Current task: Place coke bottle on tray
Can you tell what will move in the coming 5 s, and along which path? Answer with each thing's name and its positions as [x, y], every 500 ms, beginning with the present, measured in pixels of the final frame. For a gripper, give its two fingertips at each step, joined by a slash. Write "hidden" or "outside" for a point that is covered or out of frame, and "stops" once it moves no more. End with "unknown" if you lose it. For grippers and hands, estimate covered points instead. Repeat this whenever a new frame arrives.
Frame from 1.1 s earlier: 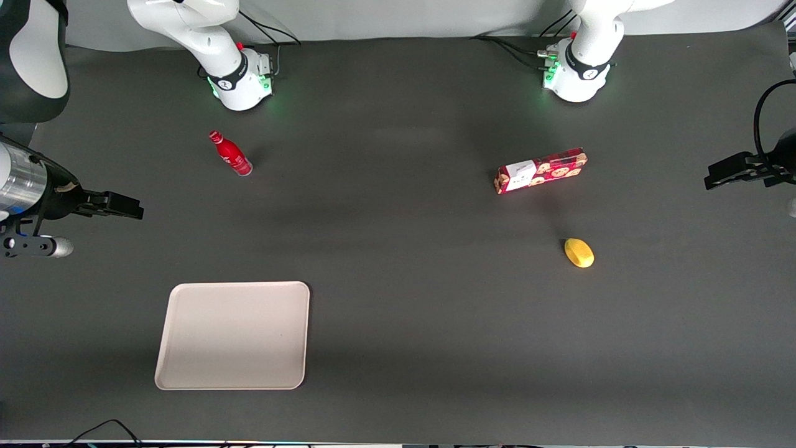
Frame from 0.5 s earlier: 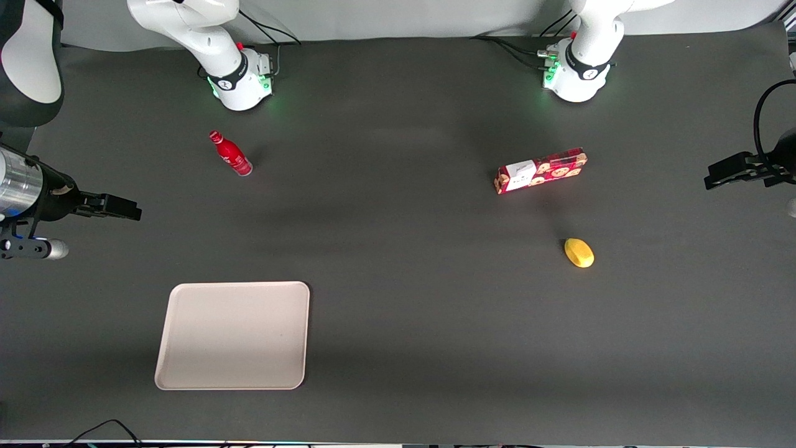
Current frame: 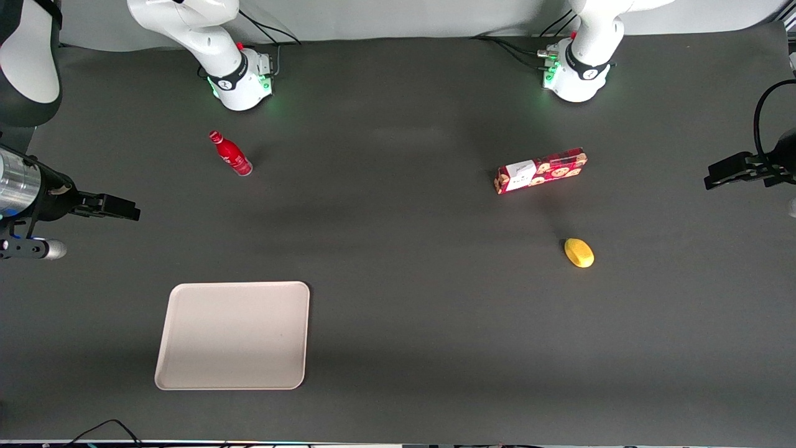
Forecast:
gripper: [94, 212]/[138, 215] [87, 212]/[131, 217] [72, 213]/[117, 218] [67, 209]/[113, 214] [66, 185]/[112, 188] [69, 164]/[117, 167] [142, 116]/[185, 118] [188, 134]/[223, 136] [199, 137]/[232, 139] stops

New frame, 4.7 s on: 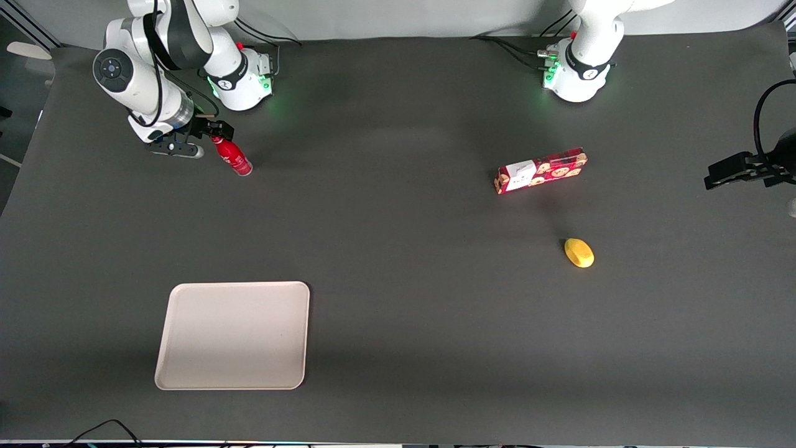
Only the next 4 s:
red coke bottle: [231, 154] [231, 154] [229, 157] [210, 168] [172, 204] [132, 260] [152, 308] [169, 321] [172, 322]
gripper: [202, 136]/[230, 139] [209, 137]/[225, 139] [212, 138]/[222, 139] [192, 145]/[204, 147] [134, 172]/[148, 172] [94, 237]/[110, 237] [118, 307]/[132, 307] [142, 312]/[155, 311] [140, 311]/[162, 311]

